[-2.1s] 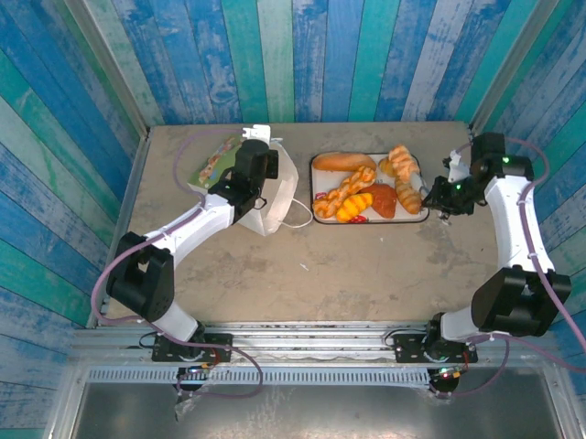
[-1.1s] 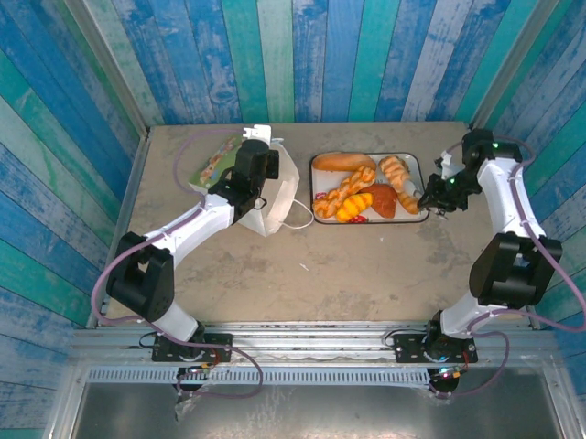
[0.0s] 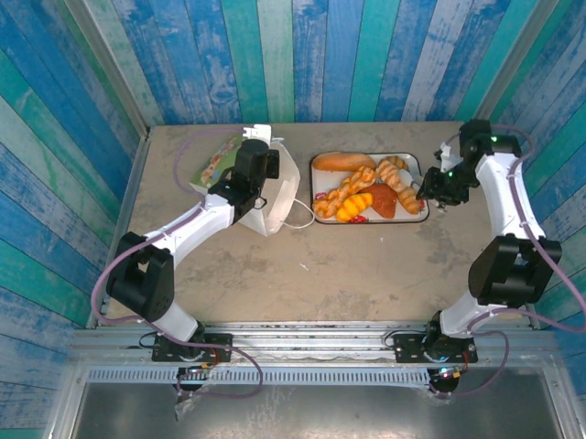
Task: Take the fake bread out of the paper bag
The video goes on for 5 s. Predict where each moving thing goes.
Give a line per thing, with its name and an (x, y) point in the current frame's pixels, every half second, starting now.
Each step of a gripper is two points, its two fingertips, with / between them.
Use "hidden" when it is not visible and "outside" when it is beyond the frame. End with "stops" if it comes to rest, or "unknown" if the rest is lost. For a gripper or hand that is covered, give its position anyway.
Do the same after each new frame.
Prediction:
white paper bag: (249, 183) (250, 183) (251, 182) (253, 181) (255, 179) (259, 176) (263, 175) (267, 175) (273, 174) (278, 174) (282, 173)
metal tongs: (423, 187) (396, 187) (321, 211) (293, 208) (278, 200) (279, 199) (281, 197) (279, 199) (278, 200) (279, 199) (283, 195)
robot's left gripper: (266, 147)/(266, 147) (267, 148)/(268, 148) (268, 146)/(269, 146) (271, 143)/(271, 143) (271, 145)/(272, 145) (274, 143)/(274, 143) (275, 152)/(275, 152) (277, 150)/(277, 150) (277, 145)/(278, 145) stops
robot's right gripper: (417, 198)/(431, 201) (395, 198)/(406, 200) (319, 224)/(328, 224) (274, 226)/(283, 226) (270, 222)/(280, 223) (275, 218)/(285, 219) (280, 212)/(291, 214) (276, 213)/(286, 214) (275, 214)/(286, 214) (276, 214)/(287, 214) (275, 205)/(287, 206)

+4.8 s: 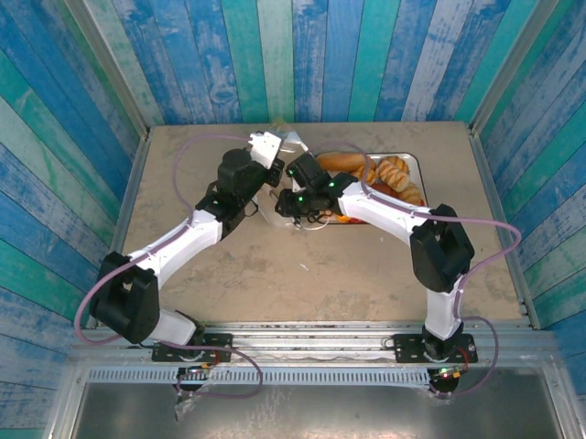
white paper bag: (279, 174) (286, 172) (286, 171) (285, 171) (274, 172) (257, 170) (246, 169) (230, 178) (231, 179) (236, 177) (241, 175)
metal tongs: (281, 196) (285, 194) (285, 192) (285, 192) (286, 195) (295, 200) (332, 195) (352, 195) (353, 193) (351, 190) (349, 187)
orange ring-shaped bread: hidden hidden hidden hidden hidden (266, 177) (301, 165) (323, 169) (326, 172) stops
robot's left gripper: (280, 146)/(281, 146) (280, 146)/(280, 146) (283, 150)/(284, 150) (283, 151)/(283, 151) (272, 145)/(272, 145) (258, 145)/(258, 145) (244, 141)/(244, 141) (233, 146)/(234, 146) (232, 146)/(232, 146) (233, 145)/(233, 145) (235, 143)/(235, 143)
robot's right gripper: (277, 209)/(289, 209) (276, 210)/(288, 210) (277, 210)/(287, 210) (278, 208)/(285, 207) (284, 205)/(291, 205) (295, 213)/(302, 213) (332, 210)/(338, 211) (357, 206)/(364, 208) (352, 202)/(358, 205) (346, 196)/(352, 200) (345, 194)/(350, 198)

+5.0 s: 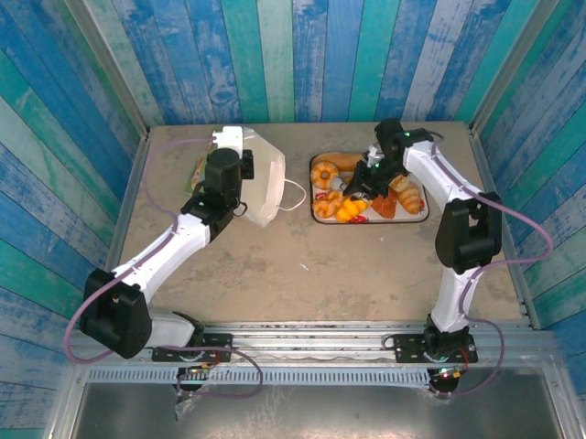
white paper bag: (241, 175) (241, 175) (241, 175) (241, 175) (248, 172) (260, 170) (272, 169) (280, 167) (277, 164) (273, 162) (272, 161)
metal tongs: (349, 187) (354, 187) (353, 187) (358, 182) (372, 187) (384, 205) (396, 222) (405, 237) (403, 241) (401, 245) (395, 251)
robot's left gripper: (235, 143)/(235, 143) (235, 143)/(235, 143) (235, 143)/(235, 143) (235, 143)/(235, 143) (235, 137)/(235, 137) (235, 123)/(235, 123) (248, 129)/(249, 129) (249, 132)/(251, 131) (235, 120)/(239, 117) (227, 127)/(247, 112) (225, 138)/(247, 122)
robot's right gripper: (345, 194)/(351, 198) (351, 194)/(356, 198) (348, 193)/(358, 198) (350, 187)/(360, 193) (365, 194)/(373, 198) (382, 213)/(389, 216) (393, 232)/(401, 234) (400, 247)/(408, 249) (394, 247)/(403, 249) (393, 252)/(401, 253) (393, 261)/(400, 262)

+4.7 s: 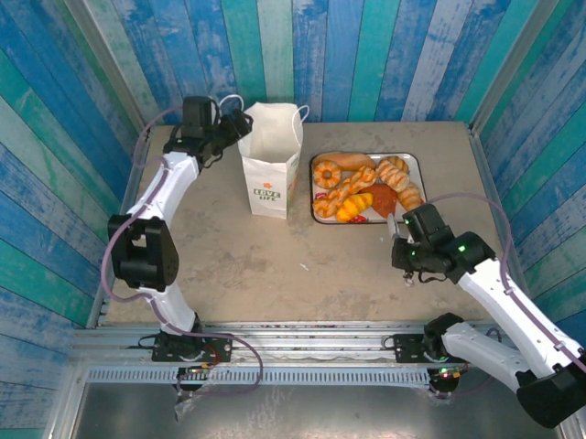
metal tongs: (400, 247) (391, 253) (382, 259) (371, 264) (367, 268) stops
robot's left gripper: (229, 136)/(251, 120) (221, 132)/(243, 117) (211, 147)/(233, 132) (173, 158)/(197, 141) (160, 170)/(185, 150) (150, 178)/(176, 156) (153, 192)/(179, 171) (162, 203)/(187, 184) (167, 203)/(196, 191) (174, 201)/(206, 195) (184, 202)/(215, 200)
robot's right gripper: (393, 255)/(401, 256) (391, 264)/(398, 265) (377, 274)/(387, 274) (362, 277)/(378, 277) (358, 281)/(380, 281) (361, 259)/(396, 260) (415, 220)/(453, 233) (450, 217)/(488, 237) (460, 213)/(495, 235) (446, 207)/(479, 225) (435, 199)/(467, 213)

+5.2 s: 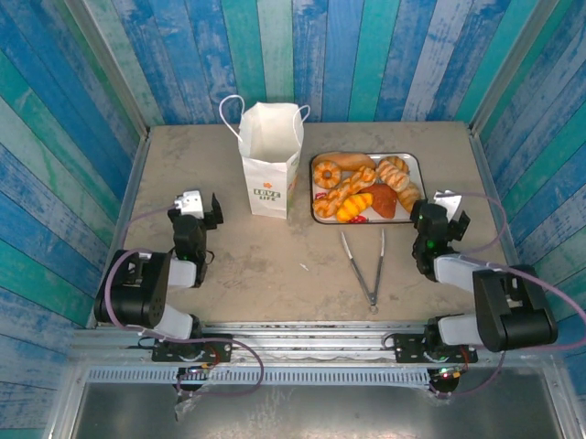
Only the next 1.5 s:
robot's right gripper: (429, 201)/(462, 213) (407, 194)/(441, 197) stops

